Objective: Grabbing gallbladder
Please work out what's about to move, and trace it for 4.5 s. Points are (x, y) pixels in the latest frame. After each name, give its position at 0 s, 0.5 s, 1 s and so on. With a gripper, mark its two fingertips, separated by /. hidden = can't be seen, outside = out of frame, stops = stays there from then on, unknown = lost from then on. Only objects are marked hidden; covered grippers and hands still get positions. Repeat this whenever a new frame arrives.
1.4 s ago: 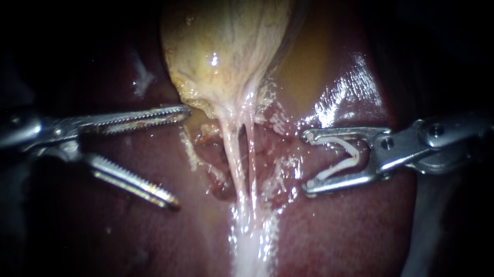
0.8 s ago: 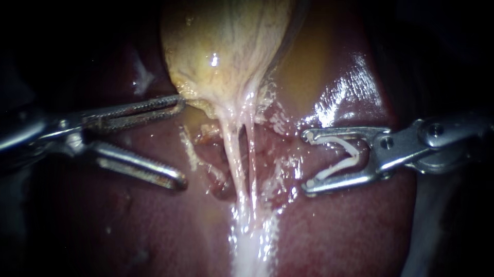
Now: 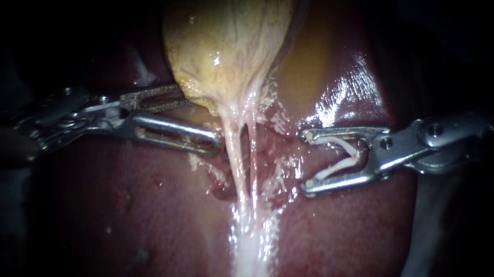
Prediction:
yellow gallbladder: (228, 48) (229, 48) (229, 48) (229, 48) (231, 46) (232, 44) (230, 46) (222, 51) (216, 46) (216, 46)
left gripper: (201, 95)/(223, 144) (214, 101)/(235, 137) (223, 110)/(237, 131) (231, 116)/(238, 124) (235, 106)/(241, 113) (240, 97)/(244, 102) (238, 102)/(241, 108) (215, 113)/(218, 119) (201, 101)/(204, 106) (201, 102)/(204, 108)

